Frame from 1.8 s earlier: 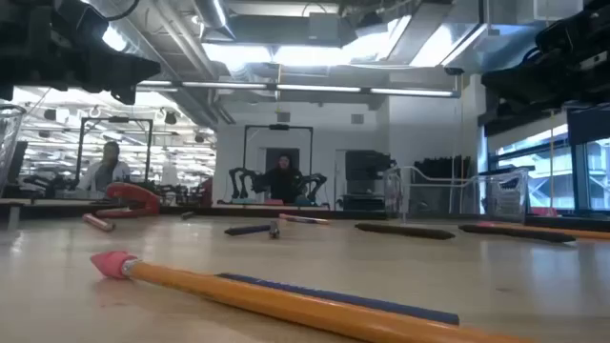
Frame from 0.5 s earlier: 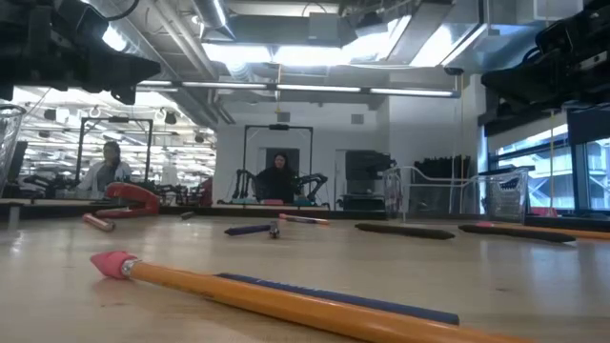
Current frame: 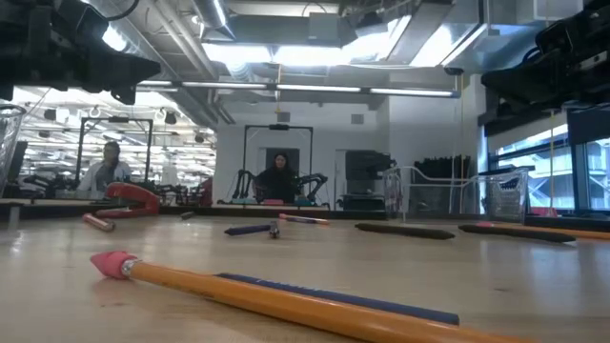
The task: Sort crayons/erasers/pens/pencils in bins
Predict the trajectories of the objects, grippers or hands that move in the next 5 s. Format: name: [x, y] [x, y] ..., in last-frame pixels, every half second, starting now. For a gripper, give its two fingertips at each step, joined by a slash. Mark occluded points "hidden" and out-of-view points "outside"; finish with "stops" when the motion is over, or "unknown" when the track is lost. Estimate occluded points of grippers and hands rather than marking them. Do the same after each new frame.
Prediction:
robot's left gripper: [158, 67]/[158, 67] [159, 66]/[159, 66] [167, 17]/[167, 17] [188, 37]/[188, 37] [177, 36]/[177, 36] [121, 67]/[121, 67] [114, 60]/[114, 60] [86, 88]/[91, 87] [95, 111]/[101, 111] [67, 127]/[71, 127] [74, 128]/[85, 128]
robot's right gripper: [483, 79]/[481, 81] [484, 79]/[481, 80] [488, 76]/[485, 78] [500, 69]/[496, 71] [500, 69]/[496, 71] [500, 69]/[496, 71] [512, 39]/[508, 43] [480, 24]/[477, 27] [430, 22]/[428, 25] [418, 25]/[416, 28] [418, 25]/[417, 28]

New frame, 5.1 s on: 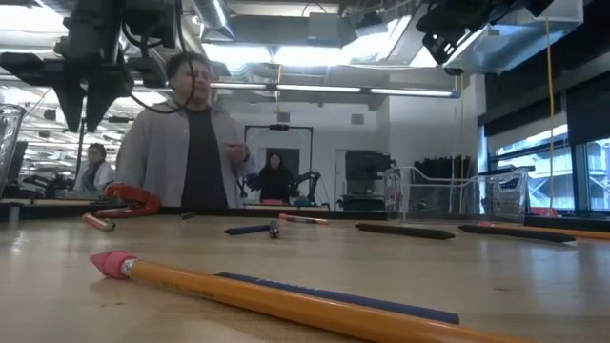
yellow pencil: [97, 222] [97, 222] [97, 222] [97, 222] [96, 222] [95, 222] [93, 222] [76, 224] [70, 222] [88, 204] [124, 159]
robot's left gripper: [76, 130]/[90, 131] [97, 167]/[111, 167] [85, 199]/[98, 199] [85, 202]/[98, 201] [84, 214]/[97, 214] [82, 216]/[95, 216] [77, 219]/[91, 219] [82, 220]/[83, 220] [87, 218]/[88, 218] [117, 204]/[118, 204] [157, 176]/[157, 176]

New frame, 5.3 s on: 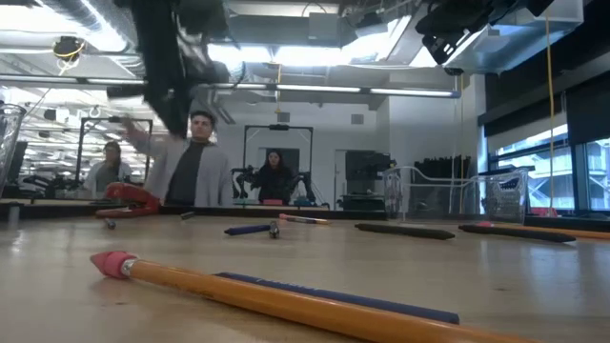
yellow pencil: [145, 132] [129, 44] hidden hidden hidden hidden hidden hidden hidden hidden hidden
robot's left gripper: [181, 134]/[182, 134] [168, 64]/[170, 64] [62, 7]/[64, 6] outside outside outside outside outside outside outside [92, 24]/[102, 17]
robot's right gripper: [418, 27]/[416, 29] [418, 26]/[416, 29] [414, 12]/[412, 15] outside outside outside outside outside outside outside [379, 40]/[379, 40]

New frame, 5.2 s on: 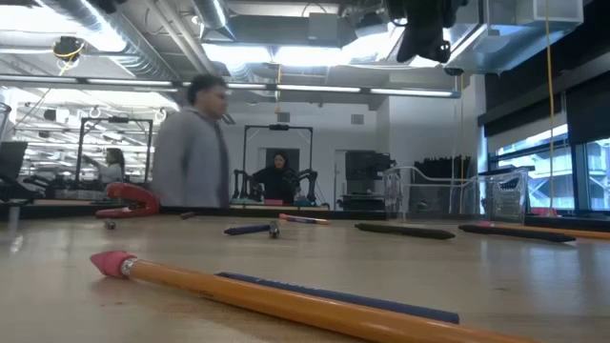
black pen: [405, 231] [405, 231] [405, 231] [405, 231] [405, 231] [406, 231] [408, 228] [409, 223] [409, 210] [403, 155] [404, 118]
robot's left gripper: [115, 10]/[123, 3] outside outside [138, 3]/outside [137, 4]/outside [136, 4]/outside [136, 4]/outside [136, 4]/outside [136, 4]/outside [137, 4]/outside [144, 10]/[152, 3]
robot's right gripper: [398, 60]/[398, 61] [390, 64]/[392, 73] [378, 134]/[384, 141] [356, 182]/[362, 187] [362, 210]/[368, 211] [366, 232]/[371, 232] [366, 237]/[371, 236] [366, 237]/[368, 237] [360, 207]/[362, 208] [348, 141]/[348, 142] [375, 115]/[375, 114]

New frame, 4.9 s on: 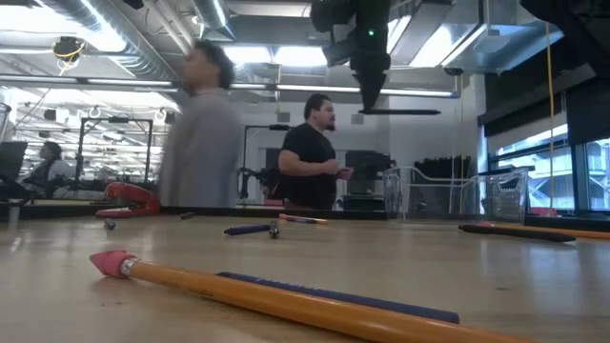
black pen: [399, 112] [425, 138] [448, 164] [447, 181] [440, 185] [435, 190] [434, 201] [436, 213] stops
robot's left gripper: [141, 7]/[148, 0] [154, 18]/[162, 13] [155, 19]/[163, 14] [157, 20]/[165, 15] [158, 20]/[166, 15] [158, 20]/[166, 15] [158, 20]/[166, 15] [158, 20]/[166, 15] [159, 19]/[168, 14] [161, 21]/[169, 15] [154, 34]/[163, 29]
robot's right gripper: [368, 114]/[369, 114] [396, 132]/[396, 131] [421, 174]/[421, 173] [406, 183]/[407, 183] [399, 183]/[400, 183] [397, 192]/[398, 192] [396, 194]/[397, 194] [398, 183]/[401, 183] [408, 113]/[412, 116] [420, 58]/[423, 64] [437, 55]/[440, 63]

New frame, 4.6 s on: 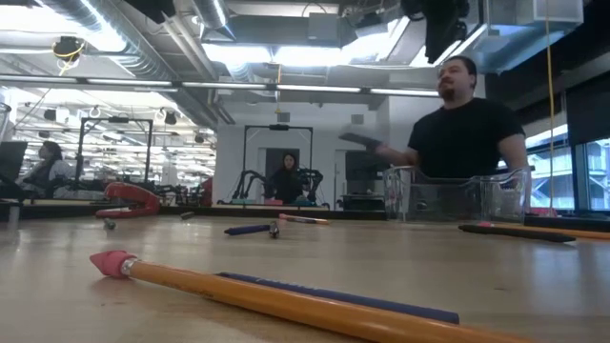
robot's left gripper: [163, 22]/[171, 17] [154, 34]/[163, 29] [162, 52]/[172, 48] [166, 60]/[176, 57] [169, 59]/[179, 56] [175, 59]/[185, 55] [180, 65]/[191, 62] stops
robot's right gripper: [427, 57]/[430, 64] [444, 67]/[447, 74] [413, 108]/[417, 115] [320, 113]/[320, 117] [285, 182]/[289, 179] [299, 198]/[305, 197] [290, 159]/[296, 162] [282, 190]/[288, 191] [290, 208]/[296, 206] stops

